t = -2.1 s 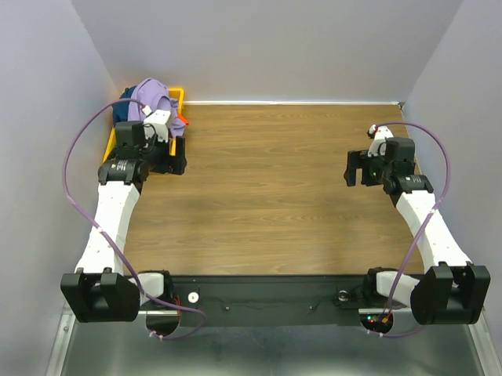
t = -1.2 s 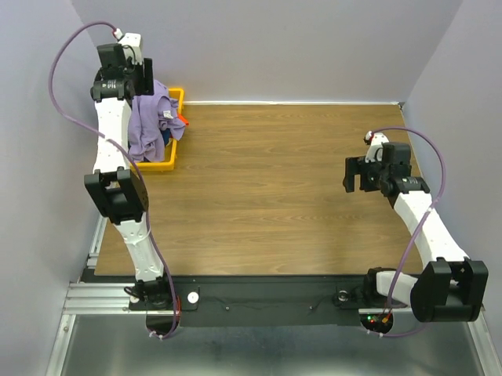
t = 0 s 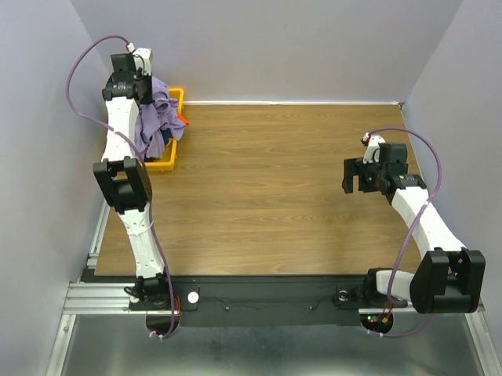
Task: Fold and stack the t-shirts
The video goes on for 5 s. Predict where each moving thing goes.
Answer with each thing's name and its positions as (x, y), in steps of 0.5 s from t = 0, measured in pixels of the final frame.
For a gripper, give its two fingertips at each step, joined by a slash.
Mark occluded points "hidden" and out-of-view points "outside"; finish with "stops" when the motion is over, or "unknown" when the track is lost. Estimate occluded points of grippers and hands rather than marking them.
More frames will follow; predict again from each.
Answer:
purple t-shirt: (155, 117) (144, 90) (194, 118) (248, 151) (268, 185) (267, 184) (267, 184) (267, 184) (263, 181) (255, 168) (242, 167)
robot's left gripper: (149, 97)/(150, 98) (121, 39)/(123, 39) (158, 1)/(160, 1) (250, 66)/(251, 67) (178, 134)/(193, 139) (277, 180)/(282, 197) (316, 216)/(316, 230) (321, 226)/(321, 232) (315, 195)/(315, 195) (234, 100)/(234, 100) (190, 96)/(190, 96)
robot's right gripper: (343, 184)/(368, 181) (343, 185)/(368, 182) (343, 184)/(367, 180) (342, 186)/(366, 182) (337, 192)/(360, 187) (339, 191)/(360, 190) (357, 188)/(377, 193) (361, 188)/(381, 195) (357, 189)/(374, 196) (342, 192)/(354, 198) (303, 204)/(314, 204)

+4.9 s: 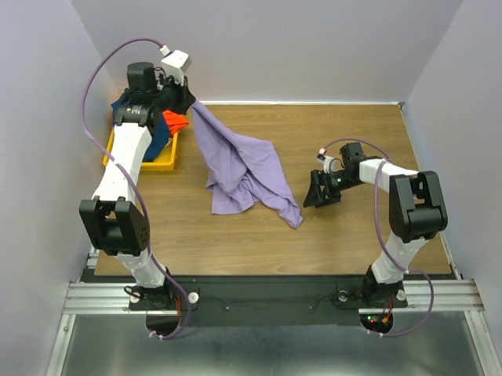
purple t-shirt: (243, 168) (234, 163) (234, 163) (233, 162) (231, 161) (228, 161) (222, 162) (222, 163) (223, 161) (227, 155) (258, 124)
robot's left gripper: (195, 98)/(195, 98) (180, 93)/(180, 93) (178, 93)/(178, 93) (177, 93)/(177, 93) (176, 91)/(176, 91) (169, 92)/(169, 92) (155, 96)/(155, 96) (156, 101)/(156, 101) (156, 100)/(156, 100) (153, 82)/(153, 82) (141, 49)/(141, 49)
robot's right gripper: (304, 205)/(315, 205) (297, 211)/(304, 210) (295, 214)/(301, 215) (298, 217)/(304, 218) (303, 220)/(305, 221) (301, 217)/(308, 218) (308, 214)/(317, 205) (298, 218)/(302, 207) (294, 208)/(294, 208) (326, 158)/(326, 158) (385, 90)/(385, 90)

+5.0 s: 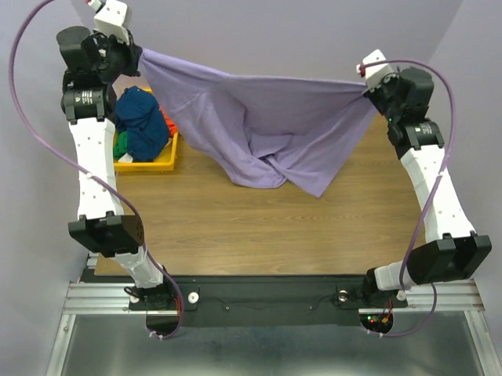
purple t-shirt: (260, 121) (261, 110) (277, 157) (286, 225) (275, 235) (278, 220) (285, 194) (285, 189) (286, 193) (287, 205) (287, 206)
robot's left gripper: (140, 47)/(140, 47) (116, 55)/(116, 55) (48, 110)/(48, 110) (130, 124)/(130, 124) (169, 145)/(169, 145) (187, 121)/(187, 121) (201, 99)/(201, 99) (205, 101)/(205, 101) (202, 115)/(202, 115) (200, 150)/(200, 150) (210, 173)/(210, 173)
robot's right gripper: (388, 86)/(388, 86) (445, 53)/(445, 53) outside (456, 104)/(456, 104) (375, 167)/(375, 167) (367, 152)/(367, 152) (373, 142)/(373, 142) (374, 137)/(374, 137) (377, 138)/(377, 138) (379, 148)/(379, 148) (378, 160)/(378, 160)

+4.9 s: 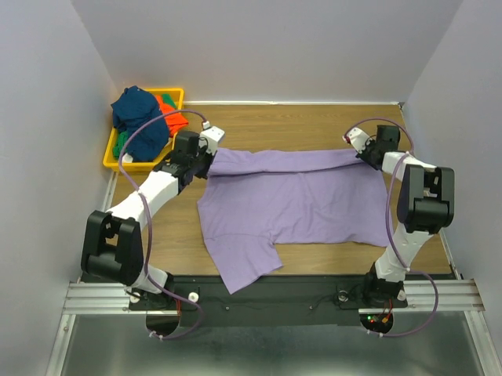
purple t-shirt: (287, 206) (287, 207) (287, 207) (287, 207) (287, 207) (287, 207) (287, 207) (288, 206) (290, 204) (288, 200) (283, 197)
robot's left gripper: (208, 166)/(208, 166) (213, 179)/(213, 179) (212, 187)/(212, 187) (203, 145)/(214, 151) (204, 144)/(214, 148) (205, 144)/(214, 148) (206, 147)/(214, 150) (208, 152)/(208, 152) (205, 152)/(205, 152) (206, 146)/(206, 146) (200, 129)/(206, 131)
robot's right gripper: (378, 159)/(378, 159) (379, 161)/(379, 161) (375, 173)/(378, 168) (378, 153)/(393, 139) (367, 155)/(379, 149) (368, 149)/(378, 145) (367, 150)/(374, 148) (371, 148)/(371, 148) (387, 149)/(387, 149) (390, 146)/(392, 147) (380, 142)/(393, 143)

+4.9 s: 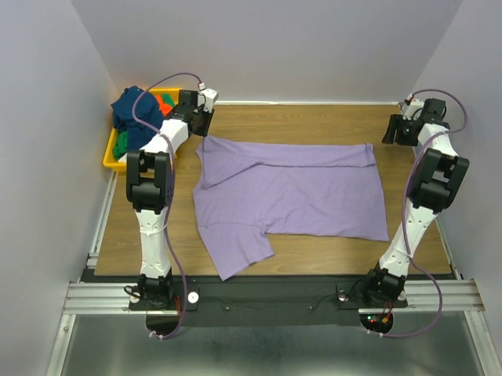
purple t-shirt: (283, 197) (283, 197) (284, 197) (291, 184) stops
robot's left gripper: (202, 129)/(207, 131) (205, 134)/(211, 137) (210, 148)/(214, 150) (207, 136)/(212, 138) (195, 125)/(205, 131) (203, 192)/(206, 197) (209, 200)/(211, 205) (212, 199)/(214, 204) (216, 209)/(217, 215) (214, 215)/(214, 215) (212, 220)/(212, 226)
robot's right gripper: (383, 141)/(397, 142) (362, 142)/(367, 142) (364, 148)/(370, 148) (364, 138)/(377, 138) (372, 139)/(395, 130) (372, 213)/(381, 205) (373, 229)/(382, 219) (375, 228)/(380, 221) (379, 223)/(379, 223) (382, 223)/(382, 223) (381, 228)/(388, 218)

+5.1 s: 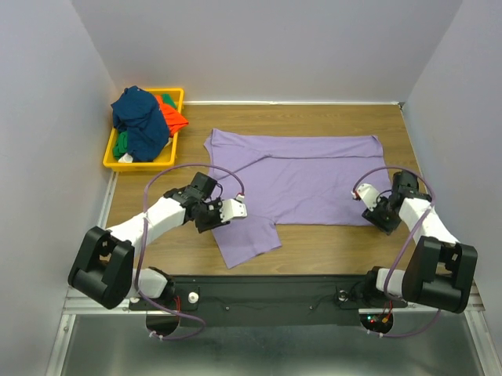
purple t-shirt: (291, 187) (291, 187) (290, 188) (293, 185) (294, 183) (294, 183) (294, 182) (295, 177) (296, 170) stops
robot's left gripper: (213, 222)/(214, 228) (216, 226)/(217, 229) (214, 229)/(214, 229) (216, 203)/(216, 203) (218, 196)/(218, 196) (218, 199)/(218, 199) (217, 202)/(217, 202) (215, 189)/(215, 189) (216, 170)/(216, 170) (212, 169)/(212, 169) (209, 169)/(209, 169)
robot's right gripper: (380, 230)/(387, 220) (380, 229)/(381, 228) (384, 225)/(384, 225) (389, 203)/(389, 203) (377, 232)/(386, 216) (374, 234)/(380, 223) (380, 225)/(380, 225) (386, 203)/(386, 203) (385, 187)/(385, 187) (379, 179)/(379, 179) (374, 176)/(376, 173)

